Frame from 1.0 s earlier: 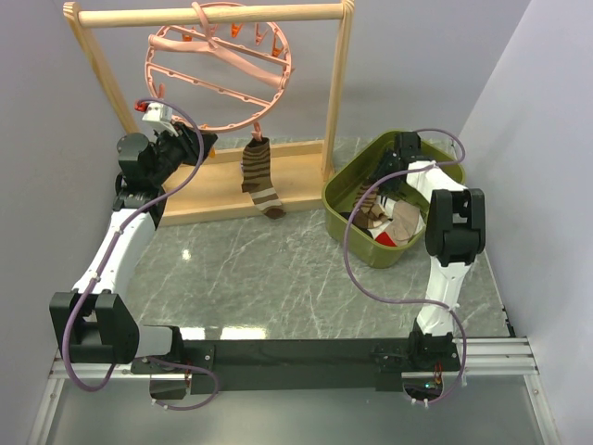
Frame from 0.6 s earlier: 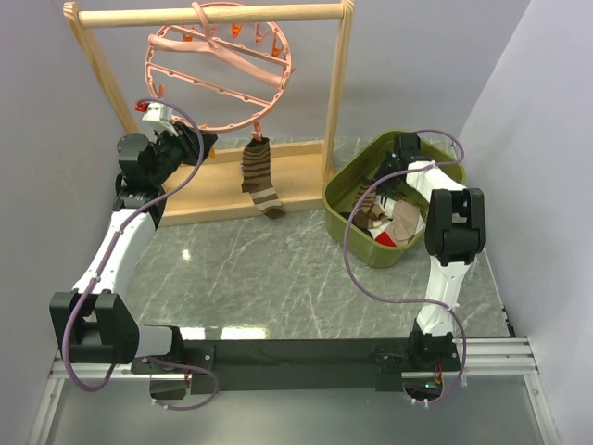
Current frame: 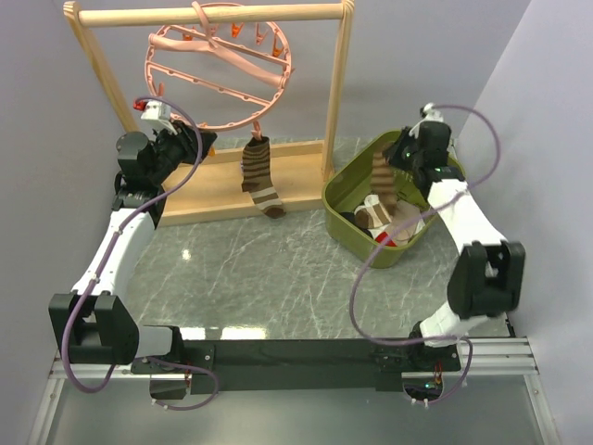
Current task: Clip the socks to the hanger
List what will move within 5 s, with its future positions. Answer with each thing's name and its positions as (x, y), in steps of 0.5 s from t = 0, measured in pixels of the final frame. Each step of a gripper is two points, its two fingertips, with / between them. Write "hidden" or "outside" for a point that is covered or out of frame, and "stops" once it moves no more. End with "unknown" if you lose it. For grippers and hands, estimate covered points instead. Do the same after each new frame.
brown striped sock: (380, 189) (346, 155) (276, 173) (251, 181) (240, 184) (239, 181) (237, 181) (232, 182) (216, 179) (214, 183) (207, 178)
pink round clip hanger: (219, 69) (211, 72) (217, 75) stops
robot's left gripper: (209, 133)/(214, 134) (204, 128)/(209, 127) (204, 128)/(209, 127) (205, 125)/(210, 124) (209, 125)/(214, 125) (211, 127)/(215, 127) (211, 126)/(215, 126) (201, 128)/(216, 127) (178, 132)/(202, 125) (165, 141)/(191, 129) (158, 159)/(188, 150)
robot's right gripper: (384, 153)/(384, 153) (346, 119)/(346, 119) (275, 132)/(275, 132) (240, 158)/(240, 158) (228, 155)/(228, 155) (227, 153)/(227, 153) (221, 153)/(221, 153) (221, 152)/(221, 152) (223, 158)/(238, 147) (268, 124)/(291, 116) (349, 149)/(380, 149)

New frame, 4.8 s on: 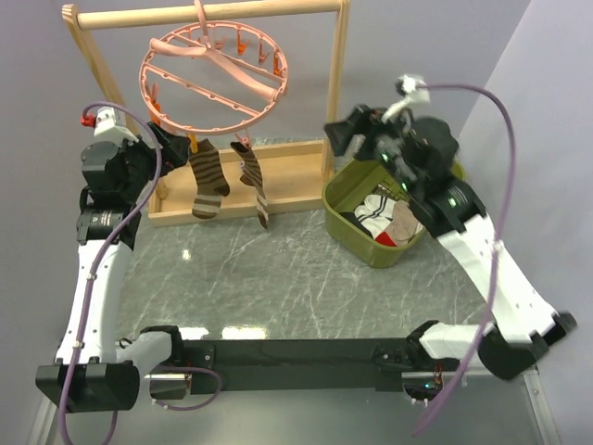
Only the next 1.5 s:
brown striped sock: (252, 181) (247, 182) (241, 183) (235, 183)
robot's left gripper: (158, 150)/(187, 139) (162, 195)/(191, 187) (156, 223)/(185, 215) (155, 235)/(184, 229)
robot's right gripper: (326, 125)/(357, 124) (362, 196)/(390, 197) (373, 228)/(397, 230) (368, 244)/(390, 242)

